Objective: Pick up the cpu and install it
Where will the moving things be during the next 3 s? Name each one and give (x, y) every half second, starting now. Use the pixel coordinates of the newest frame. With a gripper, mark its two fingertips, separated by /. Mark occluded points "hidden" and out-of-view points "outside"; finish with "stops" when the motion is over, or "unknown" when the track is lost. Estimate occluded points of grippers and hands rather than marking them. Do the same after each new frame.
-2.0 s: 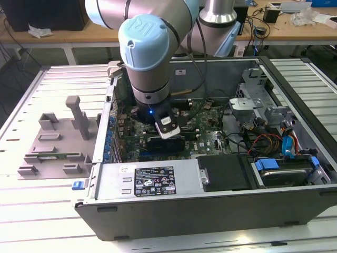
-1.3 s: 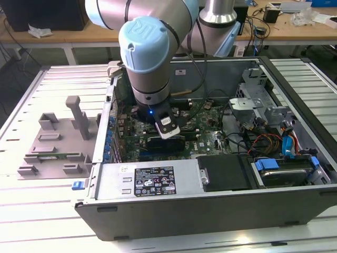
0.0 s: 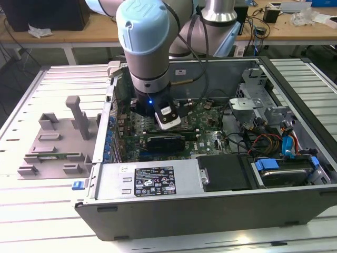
gripper: (158, 122)/(158, 122) (158, 124)/(158, 124) (162, 124)/(162, 124) (164, 120)/(163, 120) (167, 118)/(167, 118) (173, 118)/(173, 118) (177, 117)/(177, 117)

